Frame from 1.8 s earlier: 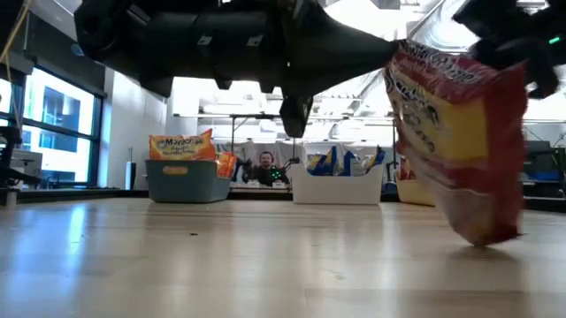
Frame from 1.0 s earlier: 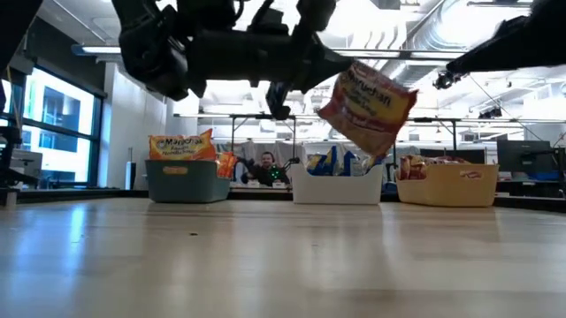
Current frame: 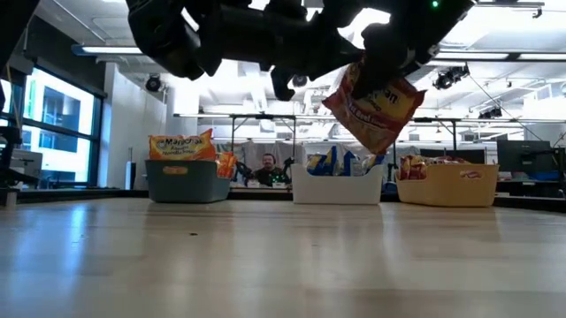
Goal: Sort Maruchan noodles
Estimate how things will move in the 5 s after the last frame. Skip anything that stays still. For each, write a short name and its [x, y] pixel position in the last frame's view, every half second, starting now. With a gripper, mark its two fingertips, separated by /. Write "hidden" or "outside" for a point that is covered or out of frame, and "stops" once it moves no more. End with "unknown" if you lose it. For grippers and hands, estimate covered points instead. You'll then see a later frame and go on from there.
red beef Maruchan ramen packet: [374, 106] [401, 99] [427, 93] [448, 104] [452, 123] [455, 138] [457, 145] [457, 150] [460, 157] [464, 163] [464, 164]
robot's left gripper: [359, 53]/[359, 53] [364, 41]/[366, 39] [343, 47]/[358, 38] [292, 82]/[299, 70] [282, 90]/[288, 80] [283, 86]/[290, 76] stops
robot's right gripper: [355, 97]/[370, 92] [359, 97]/[363, 96] [390, 99]/[391, 96] [444, 108]/[439, 106] [453, 124]/[448, 123] [455, 143]/[449, 143] [455, 146]/[450, 147] [450, 155]/[446, 155] [455, 163]/[450, 163] [455, 154]/[445, 152] [455, 129]/[457, 126]

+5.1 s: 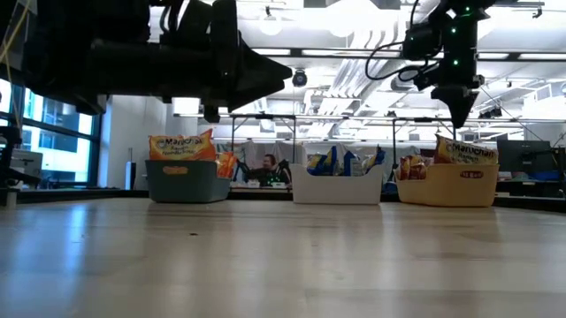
red beef Maruchan ramen packet: [464, 164] [465, 166] [464, 171] stops
robot's left gripper: [284, 84]/[290, 74] [253, 71]/[257, 60] [244, 72]/[247, 62] [244, 72]/[247, 61] [240, 68]/[242, 59] [196, 46]/[196, 45] [162, 50]/[162, 50] [156, 48]/[156, 48] [151, 77]/[151, 77] [157, 94]/[157, 94] [157, 96]/[157, 96]
robot's right gripper: [457, 128]/[458, 127] [459, 148]/[459, 148] [439, 138]/[439, 138] [448, 156]/[448, 156] [426, 130]/[426, 130] [401, 81]/[401, 81] [418, 75]/[418, 75] [439, 62]/[439, 62] [434, 86]/[434, 86] [428, 94]/[428, 94] [427, 97]/[427, 97]

